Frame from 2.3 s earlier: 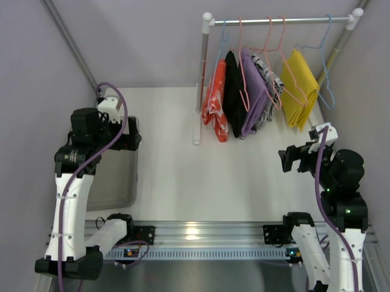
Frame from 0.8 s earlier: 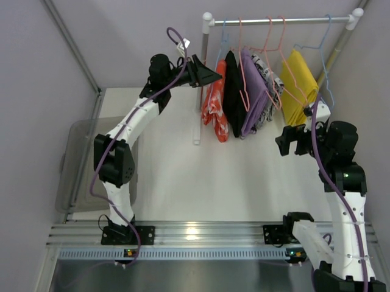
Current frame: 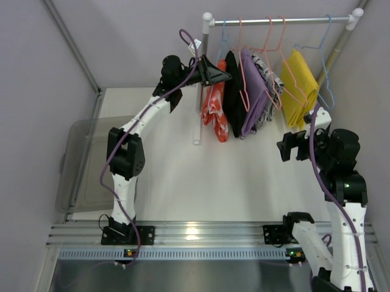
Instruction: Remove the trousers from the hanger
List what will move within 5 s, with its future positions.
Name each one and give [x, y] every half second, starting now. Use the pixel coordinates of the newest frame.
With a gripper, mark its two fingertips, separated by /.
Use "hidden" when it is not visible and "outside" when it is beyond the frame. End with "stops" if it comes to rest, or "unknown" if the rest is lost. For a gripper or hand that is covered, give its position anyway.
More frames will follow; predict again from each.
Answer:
red and white trousers: [216, 102] [216, 102] [216, 102] [216, 102] [214, 99] [213, 92] [216, 95] [197, 113] [184, 131] [182, 142] [187, 140]
blue wire hanger: [218, 66] [218, 66] [218, 66] [218, 66] [218, 61] [220, 52] [217, 54] [197, 80] [183, 102] [183, 111] [183, 111]
robot's left gripper: [229, 77]/[231, 76] [224, 78]/[225, 77] [225, 73]/[225, 72] [225, 73]/[226, 71] [227, 72]/[227, 72] [228, 58]/[228, 58] [231, 68]/[231, 68] [206, 86]/[206, 86] [193, 112]/[193, 112] [192, 116]/[192, 116] [194, 117]/[194, 117]
robot's right gripper: [278, 142]/[303, 134] [278, 143]/[303, 135] [278, 142]/[303, 135] [278, 142]/[302, 135] [278, 142]/[302, 135] [277, 142]/[301, 135] [273, 136]/[296, 128] [269, 106]/[285, 101] [220, 98]/[231, 93] [181, 101]/[191, 102] [167, 99]/[170, 100]

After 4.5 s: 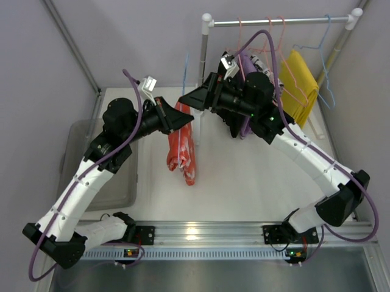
red and white trousers: [182, 142] [187, 139] [188, 129] [193, 124] [198, 123] [195, 124] [196, 124] [195, 123] [194, 121] [191, 111] [180, 92]
blue wire hanger: [183, 111] [183, 111] [190, 109] [196, 102] [198, 95] [196, 91] [196, 91] [196, 91] [199, 95] [207, 107] [213, 118]
robot's left gripper: [193, 116]/[193, 116] [194, 117]/[194, 117] [150, 110]/[172, 114] [150, 140]/[168, 141] [154, 138]/[172, 151] [170, 131]/[190, 146] [169, 123]/[190, 136] [175, 120]/[194, 132] [184, 120]/[185, 121] [179, 105]/[181, 106] [169, 67]/[171, 68]
robot's right gripper: [179, 100]/[189, 101] [167, 99]/[169, 100] [175, 99]/[175, 99] [178, 90]/[179, 90] [182, 82]/[182, 83] [180, 78]/[180, 78] [179, 78]/[180, 78] [179, 78]/[179, 78] [180, 78]/[180, 78] [201, 107]/[202, 107] [205, 123]/[206, 123]

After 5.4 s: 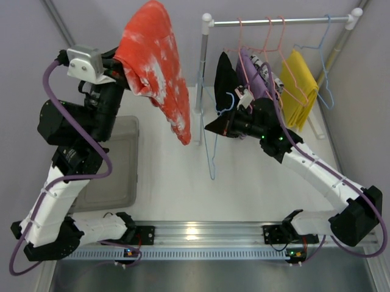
red and white trousers: [155, 66] [88, 118] [54, 188] [83, 177] [108, 172] stops
blue wire hanger: [212, 120] [213, 121] [212, 122] [209, 123] [210, 121] [226, 117] [233, 106] [230, 102] [227, 100] stops
robot's left gripper: [133, 38]/[135, 39] [62, 94]/[64, 94] [34, 170]/[36, 169] [66, 145]/[67, 145] [98, 144]/[103, 144] [106, 145]/[129, 145] [112, 135]/[136, 140] [176, 112]/[188, 127] [217, 124]/[228, 138] [226, 123]/[233, 129] [230, 126]/[230, 126]
robot's right gripper: [206, 127]/[206, 127] [208, 126]/[208, 126] [207, 127]/[207, 127] [202, 127]/[202, 127] [205, 125]/[205, 125] [220, 126]/[221, 126] [229, 117]/[230, 117] [221, 105]/[221, 105] stops

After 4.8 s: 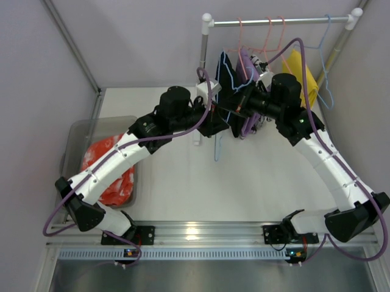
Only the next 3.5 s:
blue wire hanger: [225, 100] [225, 99] [223, 82] [221, 61] [221, 66] stops
robot's left gripper: [229, 126]/[229, 126] [227, 119]/[227, 119] [224, 97]/[224, 97] [223, 70]/[223, 70] [224, 74]/[224, 74] [214, 77]/[225, 74] [168, 96]/[188, 102] [111, 131]/[135, 131]
robot's right gripper: [218, 104]/[219, 104] [216, 96]/[228, 105] [234, 91]/[245, 99] [249, 89]/[260, 97] [253, 89]/[263, 99] [257, 94]/[268, 101] [269, 109]/[289, 107] [272, 134]/[295, 128]

